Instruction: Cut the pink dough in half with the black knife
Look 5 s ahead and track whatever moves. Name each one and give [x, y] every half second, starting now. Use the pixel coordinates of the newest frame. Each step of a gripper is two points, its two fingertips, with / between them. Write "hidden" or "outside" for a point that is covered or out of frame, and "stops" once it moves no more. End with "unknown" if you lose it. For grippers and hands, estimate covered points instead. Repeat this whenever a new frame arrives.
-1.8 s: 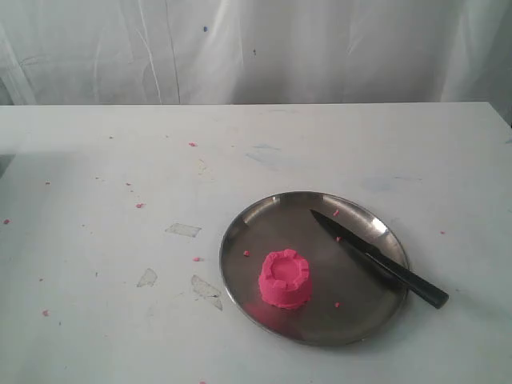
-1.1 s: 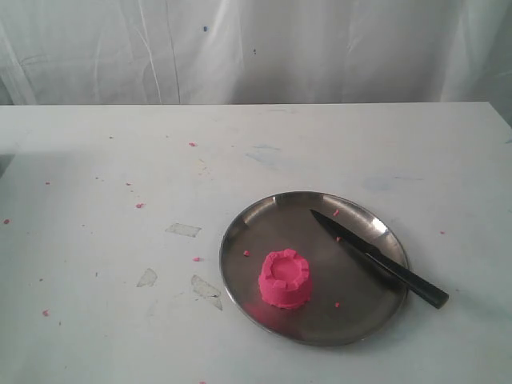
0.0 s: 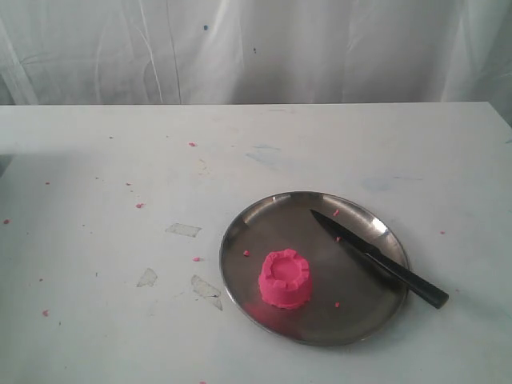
black knife: [379, 258] [379, 258] [379, 258] [379, 258] [379, 258] [379, 258] [372, 259] [364, 260] [369, 260] [374, 261] [377, 262]
right gripper: outside outside [452, 228]/[476, 176] [386, 276]/[370, 244] [381, 288]/[377, 256] [376, 300]/[384, 268] [376, 300]/[384, 268] [376, 300]/[384, 268] [385, 301]/[395, 270] [393, 301]/[405, 275] [399, 297]/[410, 285]

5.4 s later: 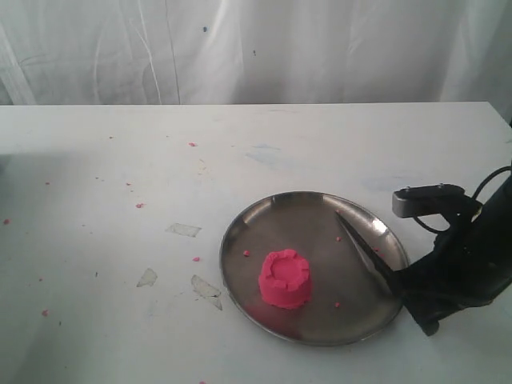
black knife: [382, 268] [381, 263] [377, 260] [372, 263] [385, 255] [380, 257] [370, 262] [369, 264] [373, 262] [374, 263] [374, 267]
right gripper: [400, 294]/[410, 285] [398, 293]/[406, 283] [395, 291]/[403, 281] [392, 293]/[400, 282] [393, 301]/[401, 291] [393, 302]/[401, 291] [394, 302]/[400, 289] [396, 305]/[401, 290] [397, 308]/[402, 293] stops

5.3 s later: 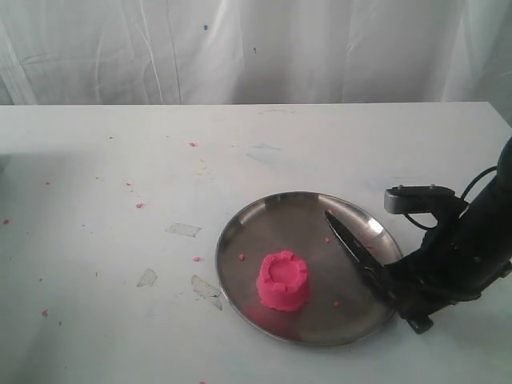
black knife: [374, 269] [375, 270] [374, 270] [372, 271] [371, 271] [375, 266] [367, 253] [360, 237] [359, 252] [361, 280] [367, 275]
right gripper: [400, 310]/[402, 294] [420, 286]/[409, 271] [426, 316]/[409, 296] [412, 323]/[400, 301] [406, 326]/[397, 304] [405, 324]/[396, 302] [402, 300]/[395, 281] [403, 271]/[393, 253] [404, 288]/[393, 271] [405, 328]/[394, 311] [403, 333]/[394, 316]

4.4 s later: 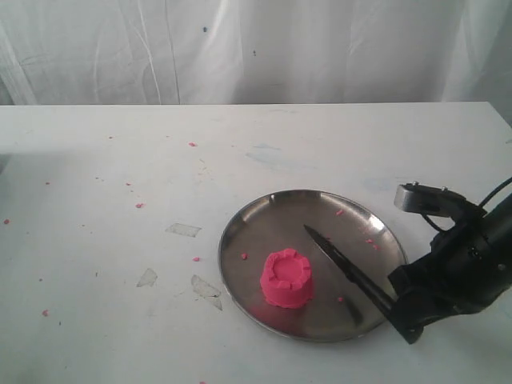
black knife: [360, 281] [366, 276] [369, 267] [370, 245] [378, 222] [379, 233] [347, 286] [351, 291] [354, 296] stops
right gripper: [406, 327]/[394, 310] [403, 332]/[394, 315] [401, 326]/[394, 308] [409, 299]/[406, 282] [418, 264]/[424, 254] [410, 274]/[417, 264] [384, 330]/[390, 319] [393, 321]/[386, 313] [401, 313]/[383, 307] [398, 328]/[379, 314] [389, 348]/[376, 324]

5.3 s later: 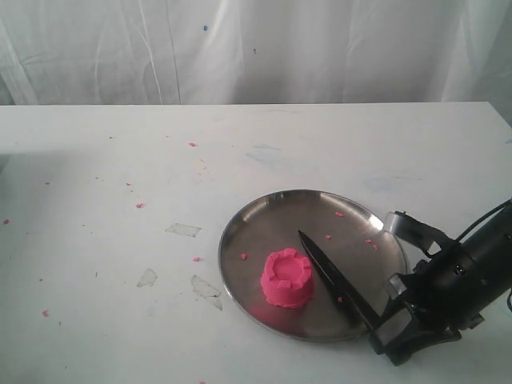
black knife: [352, 295] [339, 279] [342, 237] [353, 205] [365, 176] [368, 175] [366, 191] [356, 215] [342, 244] [328, 273] [323, 283]
left gripper: outside outside outside outside [101, 162]/[101, 170] [163, 224]/[163, 232] [267, 328]/[267, 336] [295, 331]/[295, 339] [274, 266]/[273, 274] [252, 202]/[250, 209] [262, 208]/[260, 215]
right gripper: [387, 352]/[375, 326] [382, 326]/[372, 304] [386, 273]/[376, 256] [397, 244]/[389, 229] [410, 222]/[405, 208] [414, 217]/[410, 204] [411, 224]/[408, 211] [402, 244]/[401, 231] [390, 275]/[391, 261] [378, 305]/[382, 290] [371, 324]/[376, 311]

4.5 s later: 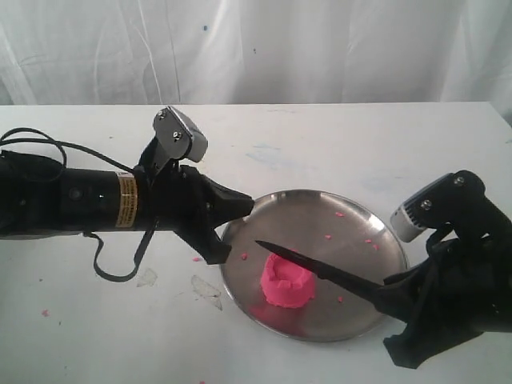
black knife: [328, 273] [323, 283] [318, 293] [320, 295] [320, 295] [319, 297] stops
left gripper: [252, 202]/[250, 209] [262, 208]/[260, 215] [273, 214]/[270, 222] [280, 230]/[277, 238] [278, 230]/[276, 238] [279, 230]/[276, 238] [279, 229]/[277, 237] [276, 227]/[273, 235] [275, 228]/[272, 236] [274, 229]/[271, 237] [274, 231]/[271, 240]
right gripper: [378, 305]/[382, 290] [371, 324]/[376, 311] [364, 342]/[371, 331] [364, 343]/[371, 332] [364, 342]/[371, 331] [363, 346]/[370, 335] stops

